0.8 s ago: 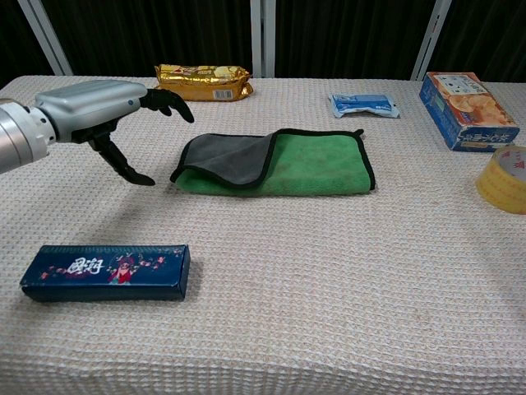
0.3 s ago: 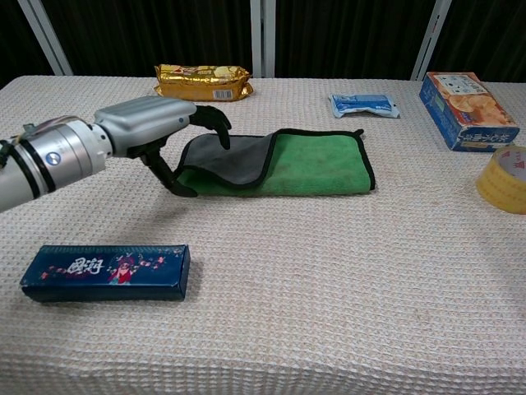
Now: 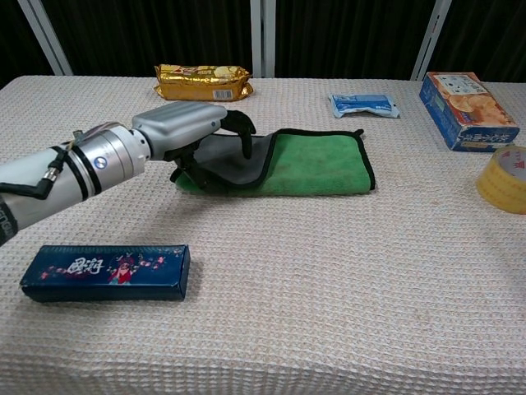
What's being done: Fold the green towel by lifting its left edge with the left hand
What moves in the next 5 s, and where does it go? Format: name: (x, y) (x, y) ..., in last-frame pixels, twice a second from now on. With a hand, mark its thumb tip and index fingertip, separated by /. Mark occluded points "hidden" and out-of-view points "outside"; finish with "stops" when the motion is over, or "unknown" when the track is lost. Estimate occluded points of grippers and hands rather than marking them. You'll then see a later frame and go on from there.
green towel with black trim: (275, 163) (275, 163) (270, 160) (271, 161) (271, 161) (271, 160) (271, 160) (271, 161) (273, 161) (261, 157) (231, 156)
five-fingered robot hand: (225, 188)/(247, 157) (233, 162)/(241, 150) (202, 142)/(200, 118) (150, 134)/(175, 98) (149, 160)/(178, 124) (180, 166)/(209, 128) (182, 163)/(215, 113) (180, 163)/(196, 140) (182, 166)/(190, 153) (167, 146)/(174, 134) (139, 131)/(145, 119)

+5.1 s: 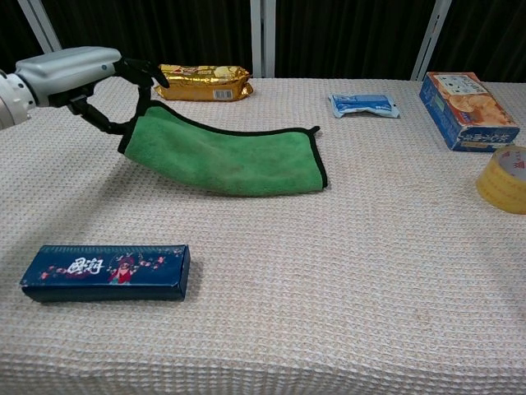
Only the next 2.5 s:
green towel with black trim: (224, 156) (258, 159) (275, 161) (276, 161) stops
five-fingered robot hand: (133, 128)/(139, 116) (233, 119)/(240, 115) (299, 153)/(307, 143) (289, 157)/(296, 148) (293, 140)/(320, 84) (113, 64)/(115, 14)

